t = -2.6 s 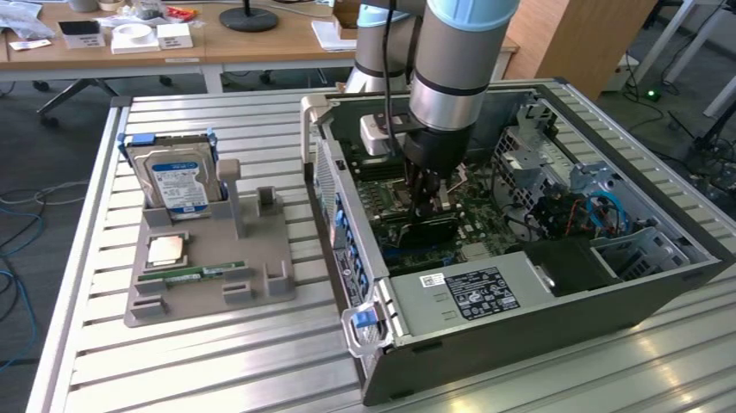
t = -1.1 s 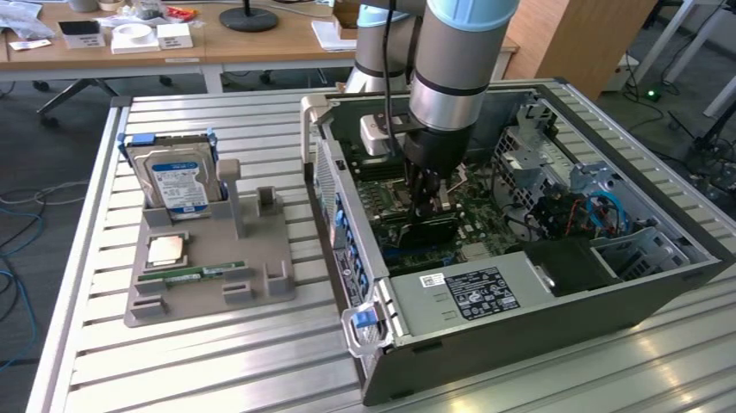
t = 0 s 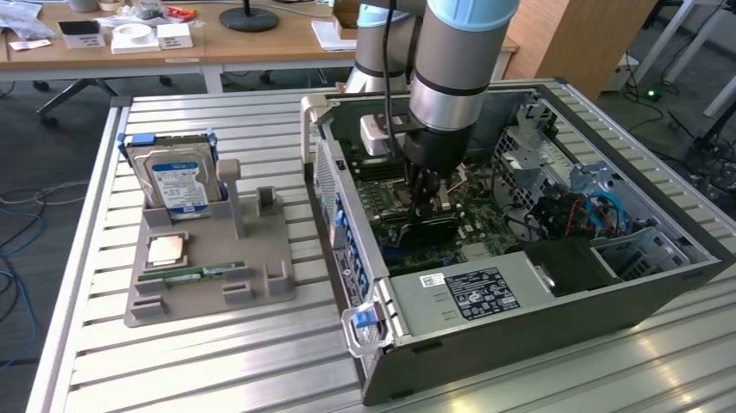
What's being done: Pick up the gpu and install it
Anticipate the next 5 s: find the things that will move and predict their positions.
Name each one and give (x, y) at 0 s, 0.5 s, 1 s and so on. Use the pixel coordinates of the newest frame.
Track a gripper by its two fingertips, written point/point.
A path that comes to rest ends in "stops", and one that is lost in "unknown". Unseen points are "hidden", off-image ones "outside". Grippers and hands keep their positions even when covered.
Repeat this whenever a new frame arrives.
gripper: (415, 218)/(415, 218) (416, 214)/(417, 214) (418, 210)/(418, 210) (419, 207)/(419, 207) (419, 206)/(419, 207) (419, 206)/(419, 207) (419, 206)/(419, 206) (419, 205)/(419, 205) (419, 203)/(420, 204) (420, 200)/(420, 200) (421, 196)/(422, 197)

